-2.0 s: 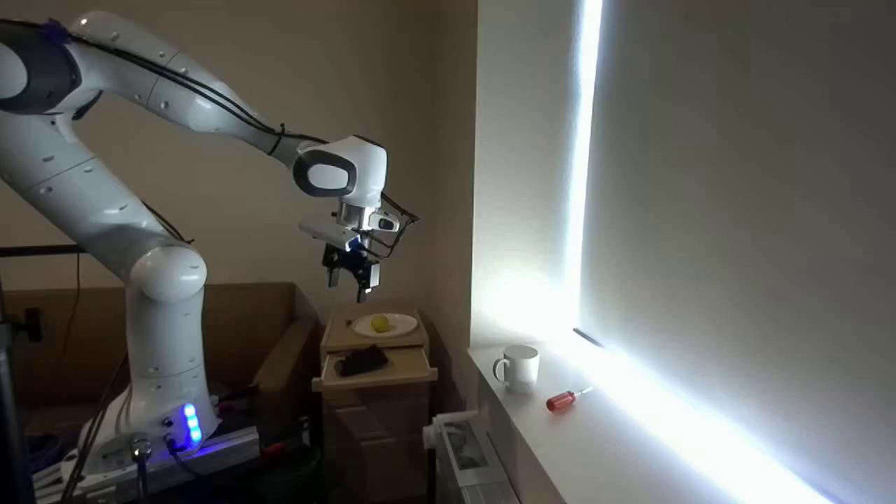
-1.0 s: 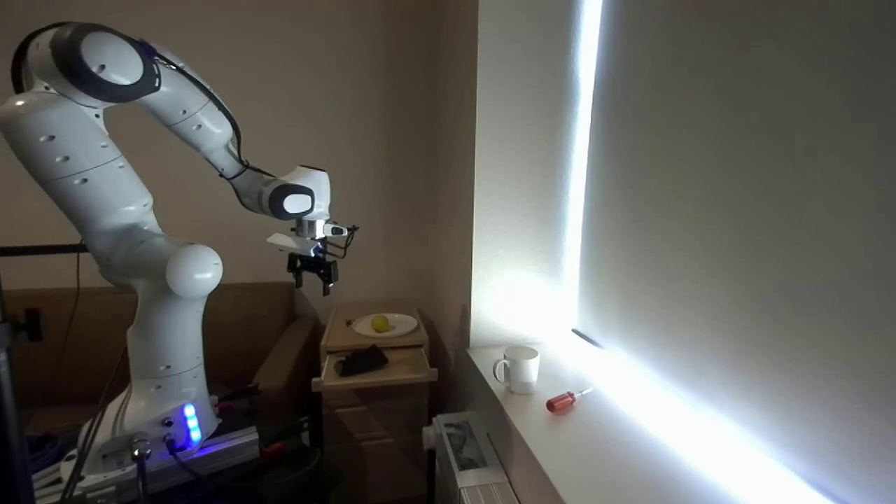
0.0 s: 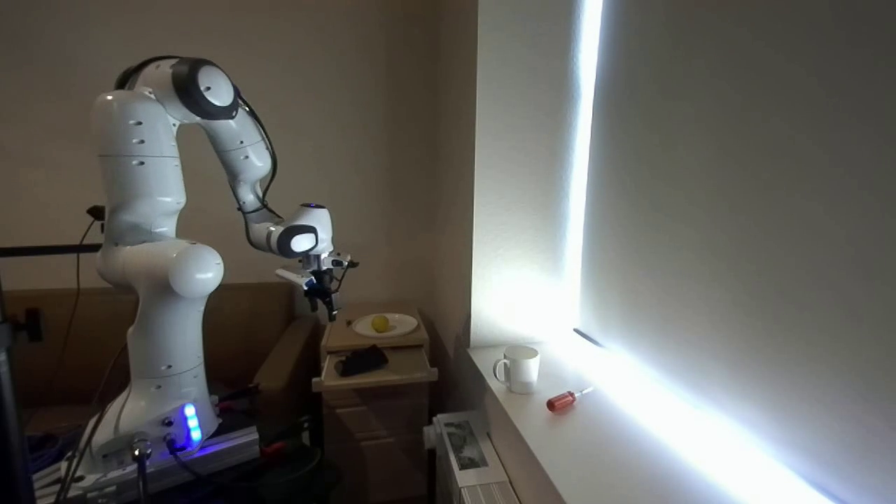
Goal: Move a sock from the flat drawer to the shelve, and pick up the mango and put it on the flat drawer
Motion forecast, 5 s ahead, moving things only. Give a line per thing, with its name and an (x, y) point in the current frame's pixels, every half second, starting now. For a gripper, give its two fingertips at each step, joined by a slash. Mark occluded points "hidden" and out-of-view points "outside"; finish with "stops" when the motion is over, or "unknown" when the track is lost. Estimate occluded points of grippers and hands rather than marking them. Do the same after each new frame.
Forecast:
black sock: (361, 361) (361, 361) (361, 361) (361, 361) (361, 361) (361, 361) (362, 361) (367, 357) (381, 335) (396, 312) (412, 296)
gripper: (333, 320)/(316, 311) (338, 326)/(323, 317) (353, 344)/(342, 335) (371, 348)/(364, 339) (373, 355)/(367, 346) (375, 366)/(369, 356) (373, 368)/(370, 361) (376, 364)/(375, 362) (394, 338)/(394, 337) (408, 312)/(407, 310) (435, 276)/(435, 275)

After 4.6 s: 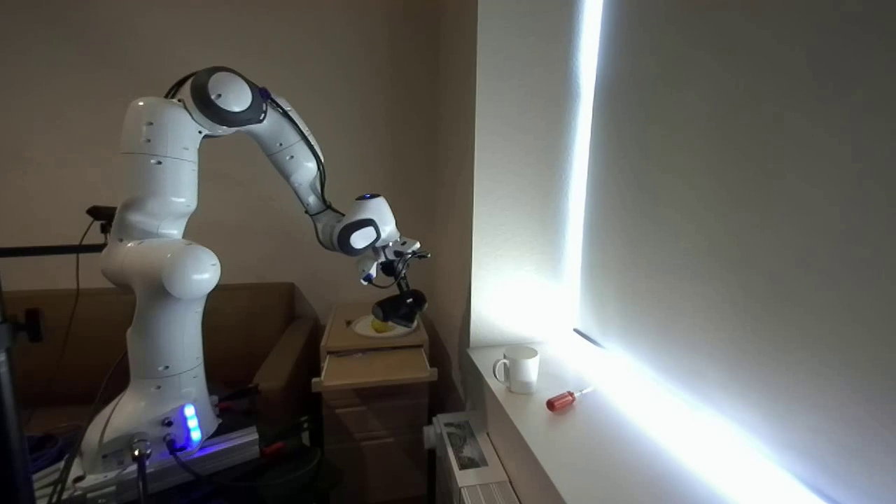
black sock: (399, 308) (415, 293) (431, 279) (481, 289) (491, 295) (500, 317) (511, 329) (523, 338) (538, 353) stops
gripper: (413, 306)/(412, 304) (435, 272)/(435, 270) (444, 278)/(445, 277) (492, 290)/(492, 288) (500, 295)/(501, 293) (510, 320)/(512, 318) (516, 333)/(518, 331) (522, 337)/(531, 329) (511, 333)/(531, 318) (507, 303)/(526, 292) (482, 299)/(496, 291)

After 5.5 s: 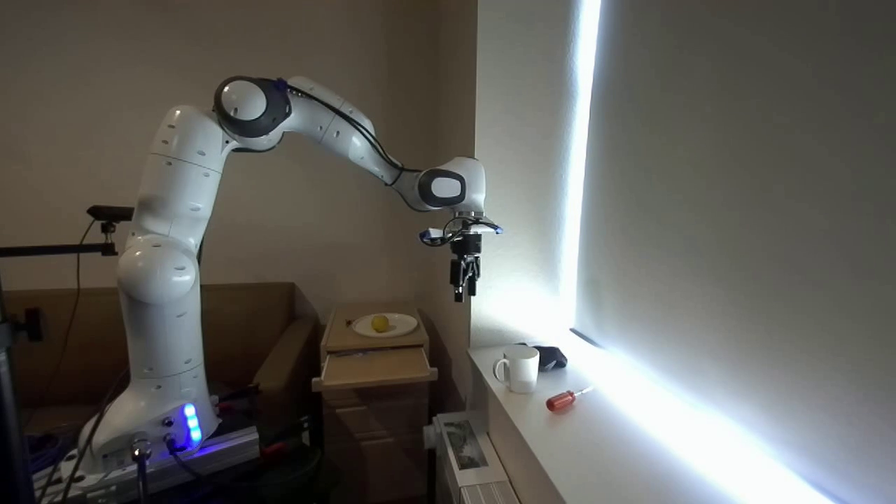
gripper: (461, 301)/(472, 296) (438, 315)/(444, 311) (401, 318)/(398, 315) (380, 300)/(372, 298) (375, 303)/(365, 300) (368, 295)/(353, 293) (369, 292)/(353, 289) (374, 300)/(355, 301) (375, 301)/(357, 302) (381, 316)/(363, 317) (386, 315)/(370, 315)

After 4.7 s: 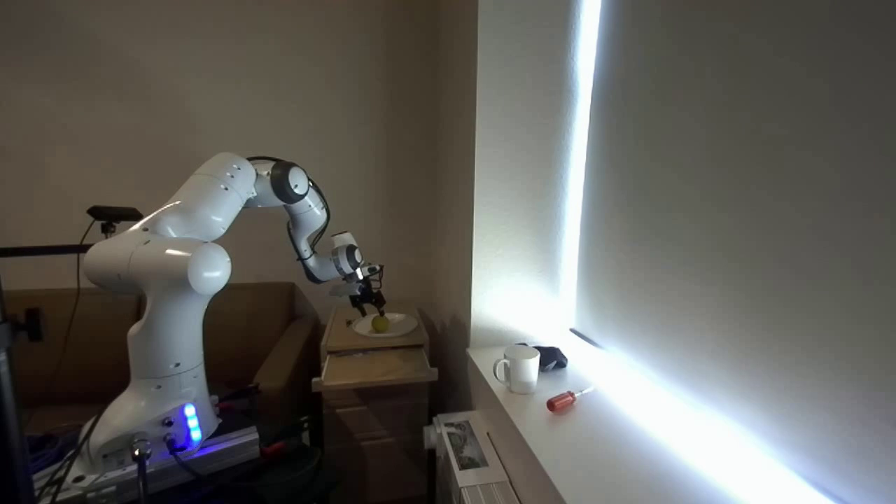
yellow mango: (381, 323) (381, 323) (381, 323) (381, 323) (377, 319) (373, 302) (363, 325) (357, 347) (361, 358) stops
gripper: (382, 315)/(365, 316) (386, 316)/(370, 315) (387, 325)/(372, 324) (389, 327)/(378, 325) (385, 322)/(374, 321) (383, 307)/(371, 308) (371, 329)/(359, 327) (367, 357)/(357, 351) (370, 365)/(362, 357) (374, 360)/(362, 353) (388, 323)/(373, 319)

